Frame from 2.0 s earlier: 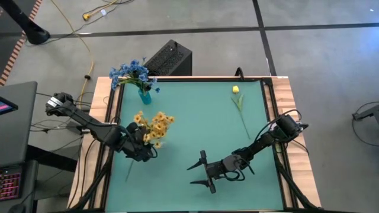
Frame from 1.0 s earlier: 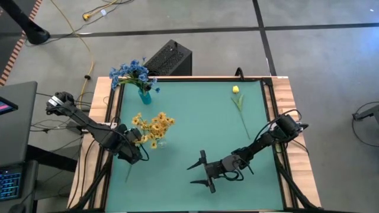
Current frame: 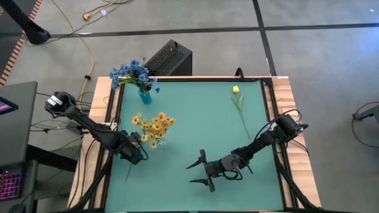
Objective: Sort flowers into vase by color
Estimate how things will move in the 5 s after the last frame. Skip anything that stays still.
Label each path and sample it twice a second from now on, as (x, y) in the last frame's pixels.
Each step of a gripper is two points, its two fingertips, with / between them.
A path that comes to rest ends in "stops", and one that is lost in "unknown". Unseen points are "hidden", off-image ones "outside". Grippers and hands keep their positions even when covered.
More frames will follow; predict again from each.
yellow tulip: (133, 153) (135, 149) (141, 138) (146, 126) (149, 121) (149, 121) (142, 113) (141, 98) (139, 99) (140, 102) (150, 120)
robot's left gripper: (134, 146)/(138, 152) (137, 146)/(138, 146) (139, 135)/(139, 135) (148, 128)/(148, 128) (149, 125)/(149, 125) (149, 125)/(149, 125) (139, 117)/(139, 118) (140, 104)/(140, 104) (141, 106)/(141, 106) (141, 109)/(141, 109) (149, 121)/(149, 121)

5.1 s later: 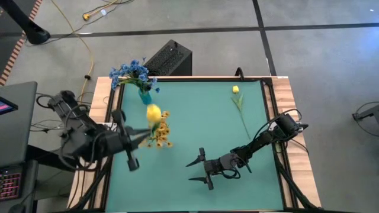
yellow tulip: (152, 124) (152, 160) (158, 194) (170, 183) (176, 176) (182, 163) (184, 156) (179, 162) (142, 121) (138, 92) (138, 92)
robot's left gripper: (153, 129)/(153, 129) (159, 159)/(159, 159) (160, 187)/(160, 187) (170, 173)/(170, 173) (172, 167)/(172, 167) (175, 157)/(175, 157) (179, 147)/(179, 147) (177, 153)/(177, 153) (151, 131)/(151, 131) (140, 96)/(140, 96) (137, 91)/(137, 91)

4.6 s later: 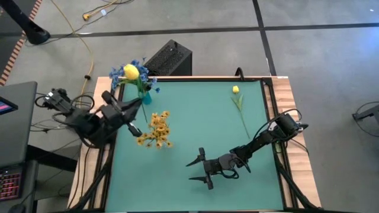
yellow tulip: (139, 88) (138, 92) (137, 97) (141, 102) (145, 105) (144, 102) (143, 99) (141, 103) (132, 97) (124, 112) (132, 111)
robot's left gripper: (142, 97)/(142, 97) (135, 92)/(135, 92) (142, 105)/(142, 105) (149, 114)/(149, 114) (149, 112)/(149, 112) (148, 109)/(148, 109) (145, 105)/(145, 105) (148, 114)/(148, 114) (140, 106)/(140, 106) (136, 118)/(136, 118) (142, 119)/(142, 119)

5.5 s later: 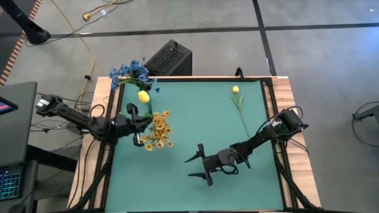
yellow tulip: (149, 111) (148, 115) (152, 120) (155, 122) stops
yellow tulip: (239, 106) (239, 106) (239, 106) (239, 106) (239, 106) (239, 106) (239, 106) (239, 106) (235, 108) (217, 105) (195, 121)
robot's left gripper: (154, 118)/(154, 118) (153, 120)/(153, 120) (155, 124)/(155, 124) (157, 127)/(157, 127) (158, 128)/(158, 128) (158, 128)/(158, 128) (157, 127)/(157, 127) (158, 128)/(158, 128) (158, 129)/(158, 129) (157, 125)/(158, 130) (152, 119)/(153, 127)
robot's right gripper: (188, 175)/(185, 163) (189, 175)/(186, 163) (188, 172)/(186, 159) (196, 153)/(196, 140) (224, 114)/(232, 107) (238, 113)/(247, 108) (241, 118)/(249, 113) (235, 115)/(244, 112) (237, 116)/(239, 115) (224, 113)/(224, 113) (207, 138)/(207, 138)

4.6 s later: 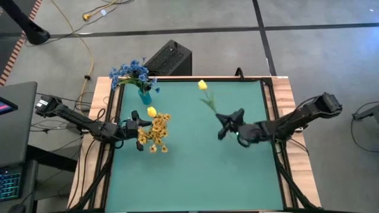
yellow tulip: (155, 124) (154, 123) (154, 122) (154, 122) (151, 122) (147, 122) stops
yellow tulip: (211, 104) (189, 128) (166, 151) (157, 155) (156, 150) (153, 148) (152, 147) (148, 143) (142, 138) (137, 133) (142, 129)
bunch of yellow daisies: (155, 133) (155, 132) (155, 131) (155, 129) (153, 128) (151, 126) stops
robot's left gripper: (156, 124)/(157, 130) (150, 118)/(151, 126) (149, 118)/(150, 125) (149, 117)/(150, 125) (149, 118)/(150, 125) (149, 118)/(150, 126) (150, 120)/(151, 127) stops
robot's right gripper: (217, 114)/(217, 114) (199, 150)/(199, 150) (166, 161)/(166, 161) (158, 149)/(158, 149) (155, 141)/(155, 141) (153, 144)/(153, 144) (152, 145)/(152, 145) (149, 137)/(149, 136) (146, 137)/(146, 137) (145, 135)/(145, 135) (147, 130)/(147, 130)

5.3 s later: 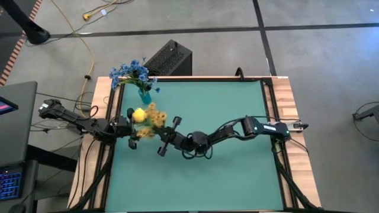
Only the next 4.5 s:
yellow tulip: (147, 122) (155, 120) (162, 116) (162, 118) (162, 116) (162, 119) stops
yellow tulip: (148, 124) (155, 121) (163, 119) (164, 123) (164, 117) (169, 123) stops
bunch of yellow daisies: (152, 122) (159, 120) (165, 117) (165, 120) (163, 117) (166, 119) stops
robot's left gripper: (151, 122)/(152, 129) (151, 121)/(152, 129) (151, 121)/(152, 129) (151, 121)/(152, 128) (151, 121)/(152, 129) (151, 121)/(152, 128) (151, 121)/(152, 128) (153, 123)/(154, 131) (156, 130)/(157, 137) (157, 127)/(158, 135)
robot's right gripper: (152, 126)/(152, 126) (160, 126)/(160, 125) (163, 124)/(164, 123) (164, 127)/(166, 125) (163, 126)/(168, 121) (166, 131)/(173, 125) (170, 139)/(177, 132) (174, 149)/(180, 143) (193, 134)/(199, 128) (206, 136)/(208, 130)

